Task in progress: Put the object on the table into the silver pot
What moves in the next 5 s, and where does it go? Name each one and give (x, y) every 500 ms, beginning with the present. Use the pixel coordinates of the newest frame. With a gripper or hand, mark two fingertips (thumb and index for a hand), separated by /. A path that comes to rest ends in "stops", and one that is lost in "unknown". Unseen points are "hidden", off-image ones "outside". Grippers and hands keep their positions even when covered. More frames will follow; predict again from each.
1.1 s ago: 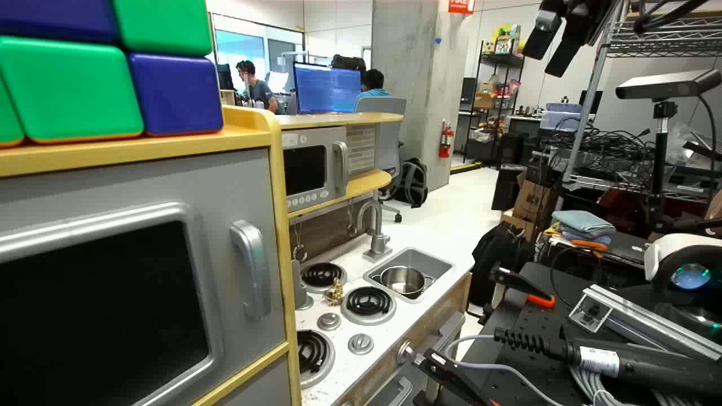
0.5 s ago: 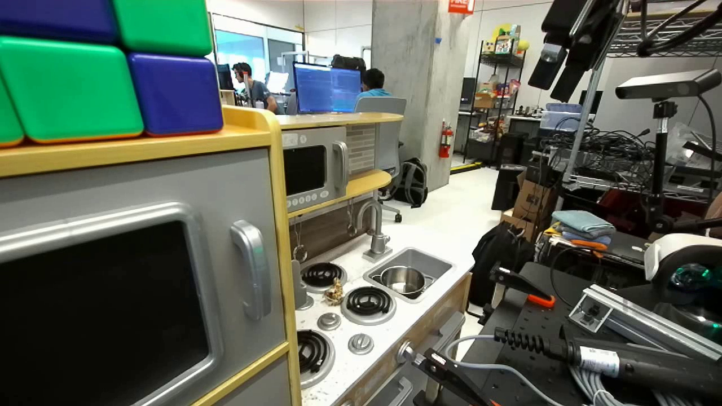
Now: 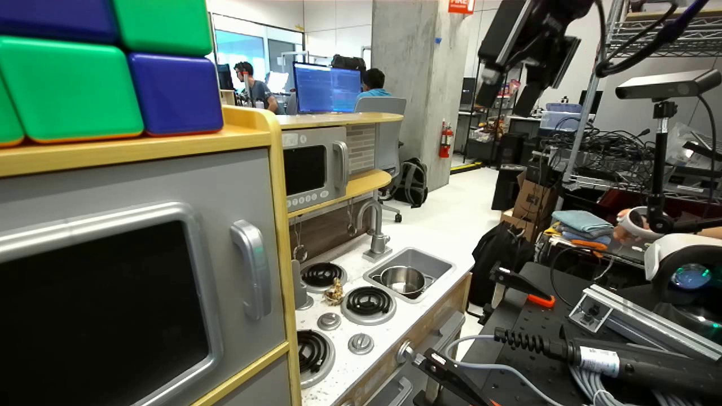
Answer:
operator's hand: (624, 214)/(616, 231) (641, 208)/(647, 218) (659, 201)/(678, 206) (655, 207)/(670, 211) (637, 221)/(635, 228) (619, 236)/(600, 246) (602, 250)/(583, 259) (584, 264)/(567, 271) (585, 260)/(567, 269) (598, 235)/(581, 242) (631, 195)/(616, 203)
gripper: (521, 114)/(486, 106) (482, 181)/(440, 184) (479, 191)/(442, 199) (486, 184)/(467, 198) (482, 181)/(465, 195) (451, 216)/(429, 235) (402, 257)/(373, 275) (352, 273)/(324, 292) (338, 281)/(311, 298) (330, 282)/(318, 289) (330, 284)/(329, 284)

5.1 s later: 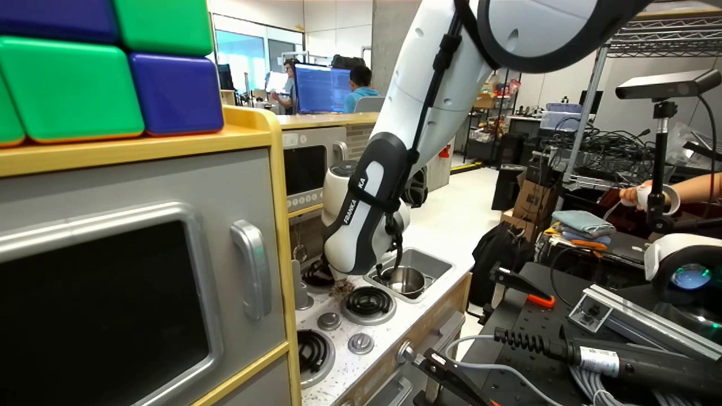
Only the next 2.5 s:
small golden toy figure: (342, 288) (379, 236) (412, 239) (411, 263) (399, 286) (399, 286)
operator's hand: (636, 189)/(622, 197) (654, 200)/(642, 208) (657, 219)/(642, 228) (655, 210)/(641, 218) (668, 178)/(657, 184) outside
gripper: (334, 281)/(333, 282) (375, 227)/(373, 228) (408, 237)/(407, 237) (417, 251)/(409, 253) (437, 245)/(413, 252) (460, 187)/(430, 194)

